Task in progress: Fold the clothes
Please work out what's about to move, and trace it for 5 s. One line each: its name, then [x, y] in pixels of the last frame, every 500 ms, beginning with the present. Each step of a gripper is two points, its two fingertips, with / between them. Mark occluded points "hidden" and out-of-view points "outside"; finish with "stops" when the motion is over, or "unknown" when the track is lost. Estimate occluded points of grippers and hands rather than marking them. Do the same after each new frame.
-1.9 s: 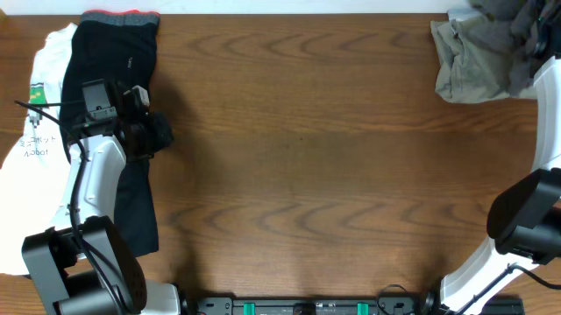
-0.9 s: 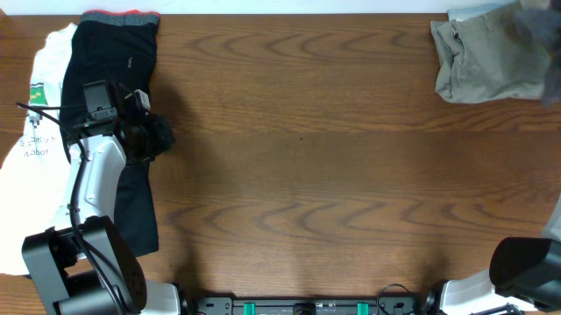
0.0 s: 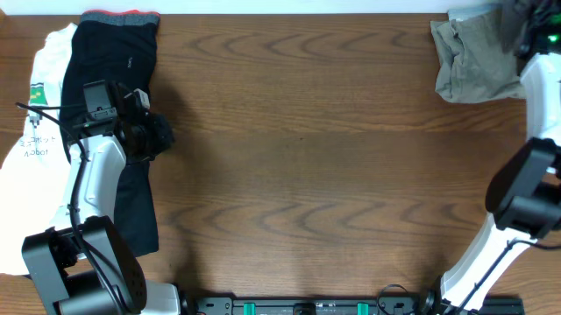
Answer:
grey shorts: [530, 22] [513, 17] [501, 18] [495, 22] [491, 30] [491, 34] [493, 36] stops
robot's right gripper: outside outside outside outside outside/[510, 7] [505, 8]/[523, 37] outside outside outside [498, 61]/[523, 68] [506, 74]/[531, 84]

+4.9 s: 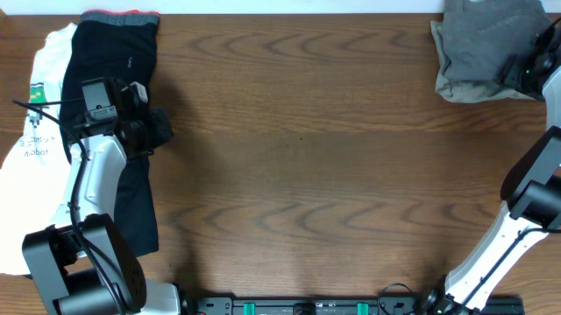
robot's left gripper: [170, 128]/[170, 127] [168, 128]/[169, 128] [168, 128]/[169, 127] [166, 128]/[167, 128] [165, 127]/[166, 127] [165, 125]/[165, 124] [164, 125]/[164, 125] [159, 125]/[160, 125] [156, 125]/[157, 125] [144, 127]/[164, 117] [132, 131]/[168, 114]
robot's right gripper: [508, 75]/[533, 85] [524, 16]/[553, 23] [494, 24]/[534, 27] [483, 58]/[522, 63] [495, 49]/[535, 56] [511, 24]/[555, 29] [500, 46]/[540, 52] [466, 16]/[508, 16] [447, 56]/[485, 62] [452, 40]/[490, 45] outside

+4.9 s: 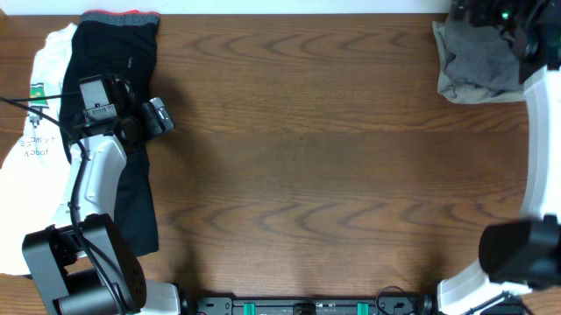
robot's left gripper: [132, 131]/[168, 114] [132, 131]/[167, 114] [132, 131]/[167, 114] [131, 131]/[167, 114] [131, 131]/[167, 114] [131, 131]/[167, 114] [131, 131]/[167, 114] [131, 131]/[167, 114] [130, 131]/[166, 114] [130, 130]/[176, 121] [138, 167]/[184, 161]
robot's right gripper: outside [361, 18]/[407, 1] [366, 27]/[414, 12] [437, 20]/[501, 9] [428, 140]/[483, 136] [415, 171]/[465, 167] [419, 175]/[469, 175] stops

